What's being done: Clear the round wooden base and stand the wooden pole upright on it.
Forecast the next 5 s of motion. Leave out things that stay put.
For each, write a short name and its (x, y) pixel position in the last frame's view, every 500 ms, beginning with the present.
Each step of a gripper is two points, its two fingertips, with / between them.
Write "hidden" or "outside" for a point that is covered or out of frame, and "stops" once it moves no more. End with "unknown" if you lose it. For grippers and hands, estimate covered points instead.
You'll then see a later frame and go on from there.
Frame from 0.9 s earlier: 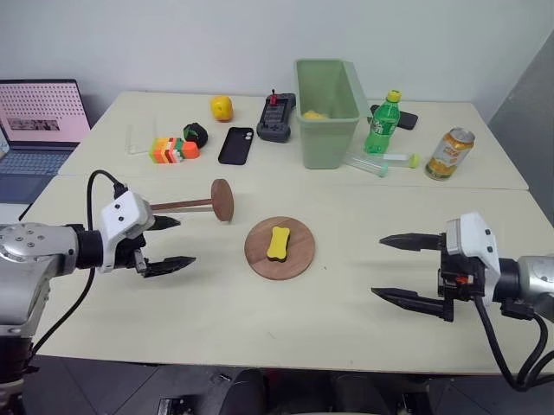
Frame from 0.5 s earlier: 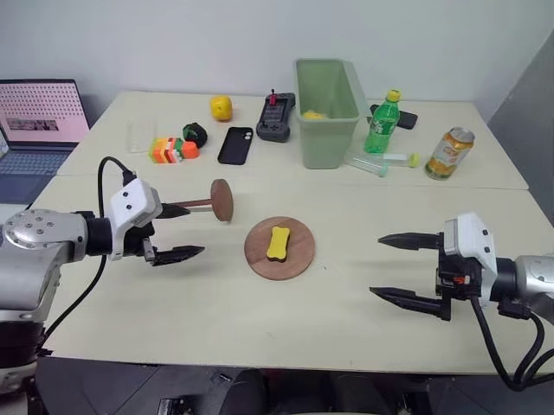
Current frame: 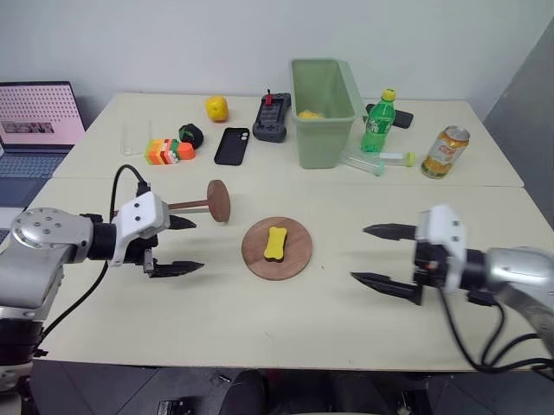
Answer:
yellow and black sponge eraser: (277, 244) (277, 244) (276, 241) (274, 238) (273, 229) (309, 213) (384, 230) (460, 246) hidden (463, 248) (463, 248)
left gripper: (197, 226)/(205, 265) (209, 231)/(213, 271) (209, 232)/(212, 273) (209, 233)/(212, 274) (208, 232)/(210, 272) (223, 211)/(233, 255) (285, 208)/(290, 252) (346, 206)/(347, 248) (199, 197)/(211, 235) (182, 190)/(190, 224) (186, 196)/(189, 225)
right gripper: (362, 229)/(350, 273) (290, 233)/(276, 269) (284, 230)/(268, 259) (279, 227)/(261, 251) (280, 223)/(267, 239) (318, 210)/(306, 225) (391, 223)/(375, 234) (465, 235)/(445, 243) (346, 214)/(329, 256) (303, 222)/(292, 271) (297, 224)/(285, 272)

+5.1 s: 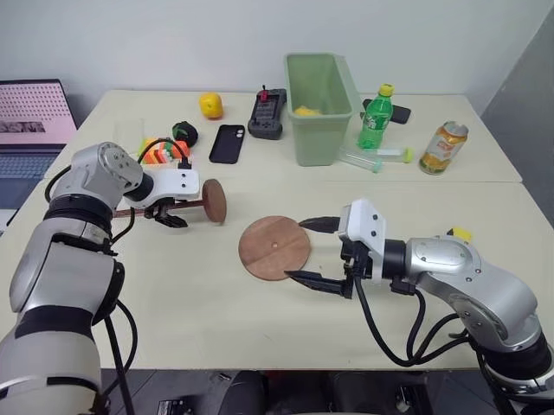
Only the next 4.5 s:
wooden pole with disc top: (190, 204) (195, 171) (206, 120) (253, 134) (279, 153) (286, 156) (288, 158) (269, 168) (267, 170) (281, 172)
left gripper: (186, 198)/(188, 226) (194, 173)/(197, 190) (215, 132)/(217, 138) (266, 149)/(270, 156) (289, 165)/(294, 173) (295, 167)/(299, 174) (297, 169)/(300, 177) (282, 178)/(287, 185) (281, 181)/(286, 188) (277, 208)/(284, 228)
right gripper: (297, 224)/(284, 271) (307, 223)/(294, 270) (325, 221)/(309, 267) (335, 238)/(319, 283) (336, 242)/(319, 286) (334, 243)/(318, 288) (333, 245)/(318, 289) (332, 245)/(316, 289) stops

